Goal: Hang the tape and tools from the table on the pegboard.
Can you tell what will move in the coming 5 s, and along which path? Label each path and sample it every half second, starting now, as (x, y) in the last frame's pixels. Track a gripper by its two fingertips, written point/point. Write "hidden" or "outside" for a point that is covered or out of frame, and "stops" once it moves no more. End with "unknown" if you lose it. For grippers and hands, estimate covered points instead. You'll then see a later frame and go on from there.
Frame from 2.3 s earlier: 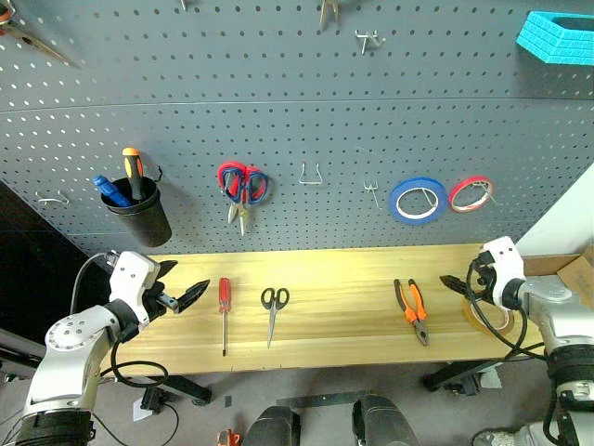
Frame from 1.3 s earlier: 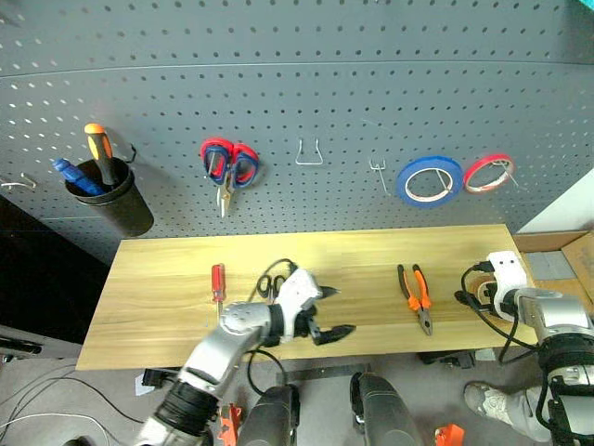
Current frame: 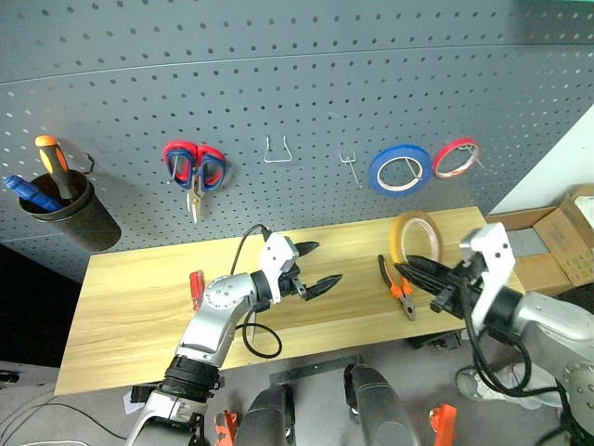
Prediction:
yellow tape roll: (416, 241) (386, 202) (357, 200) (345, 191) (346, 187) (349, 184) (349, 182) (353, 182) (362, 182) stops
orange and black pliers: (397, 285) (396, 287) (394, 291) (393, 293) (394, 291) (396, 288) (397, 285) (333, 240) (290, 148) (281, 103) (288, 121)
small black-handled scissors: (253, 305) (254, 308) (254, 311) (255, 313) (256, 309) (258, 304) (259, 300) (260, 301) (262, 300) stops
left gripper: (320, 244)/(343, 275) (301, 235)/(328, 264) (293, 235)/(322, 263) (291, 237)/(320, 264) (289, 255)/(317, 284) (287, 278)/(312, 309) (285, 295)/(310, 328) (264, 244)/(298, 269) (248, 219)/(289, 237) (241, 218)/(285, 235) (239, 222)/(282, 238)
right gripper: (394, 265)/(407, 256) (365, 228)/(376, 219) (339, 224)/(351, 215) (324, 221)/(350, 204) (341, 243)/(369, 228) (365, 272)/(392, 261) (388, 295)/(407, 289) (327, 262)/(346, 239) (280, 172)/(306, 150) (269, 126)/(298, 111) (277, 144)/(304, 131)

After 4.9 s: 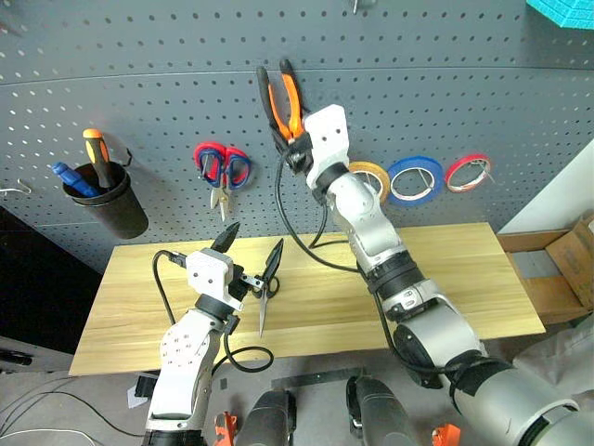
yellow tape roll: (365, 184) (366, 183) (366, 184) (366, 184) (368, 185) (368, 186) (371, 185) (374, 186) stops
orange and black pliers: (284, 109) (297, 135) (303, 139) (303, 140) (304, 140) (303, 141) (306, 140) (312, 140) stops
small black-handled scissors: (265, 300) (266, 300) (267, 299) (267, 299) (268, 299) (266, 298) (266, 261) (244, 218) (228, 192) (228, 185) (230, 183)
red screwdriver: hidden hidden hidden hidden (216, 297) (215, 297) (205, 297) stops
left gripper: (239, 222)/(283, 238) (236, 233)/(278, 248) (234, 252)/(272, 264) (233, 283)/(274, 290) (235, 303)/(276, 308) (249, 306)/(273, 308) (259, 265)/(268, 269) (235, 226)/(246, 229) (219, 203)/(232, 206) (221, 198)/(233, 201) (225, 198)/(237, 200)
right gripper: (273, 133)/(301, 121) (294, 173)/(327, 154) (316, 205)/(360, 177) (331, 284)/(355, 250) (334, 332)/(348, 294) (331, 331)/(346, 292) (318, 313)/(330, 271) (289, 285)/(301, 235) (265, 239)/(286, 187) (261, 224)/(284, 173) (261, 218)/(286, 168)

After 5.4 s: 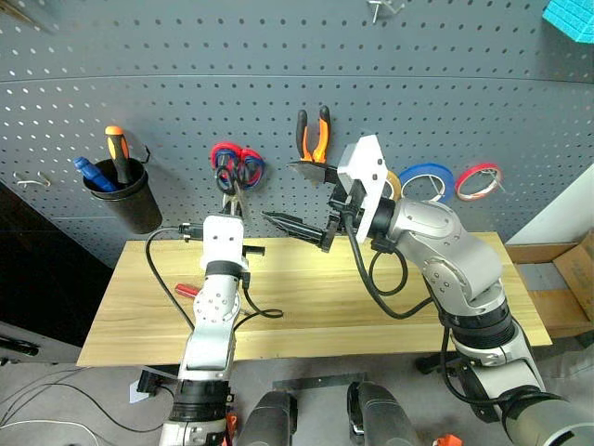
red screwdriver: (206, 298) (204, 299) (203, 299) (200, 301) (199, 303) (197, 306) (183, 250) (160, 169) (118, 136) (76, 102) hidden
left gripper: (228, 197)/(239, 199) (198, 238)/(221, 231) (165, 287)/(192, 271) (172, 303)/(196, 286) (180, 306)/(199, 293) (189, 310)/(202, 300) (176, 251)/(191, 245) (152, 168)/(171, 166) (112, 137)/(131, 135) (71, 107)/(90, 105) (65, 113)/(125, 111)
right gripper: (262, 213)/(287, 164) (259, 223)/(284, 173) (258, 235)/(281, 182) (266, 257)/(284, 205) (281, 288)/(294, 237) (297, 318)/(304, 270) (288, 316)/(292, 264) (272, 301)/(275, 244) (257, 261)/(270, 207) (242, 220)/(265, 171) (248, 237)/(270, 184)

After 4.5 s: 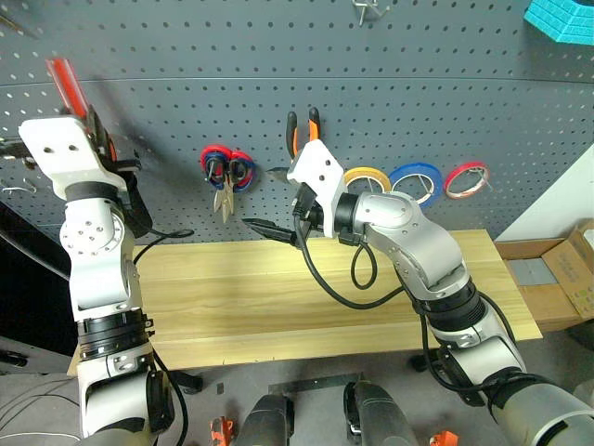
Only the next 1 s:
red screwdriver: (76, 102) hidden (112, 184)
left gripper: (71, 107)/(90, 105) (65, 113)/(125, 111) (165, 209)/(202, 218)
right gripper: (242, 220)/(265, 171) (248, 237)/(270, 184) (329, 264)/(349, 226)

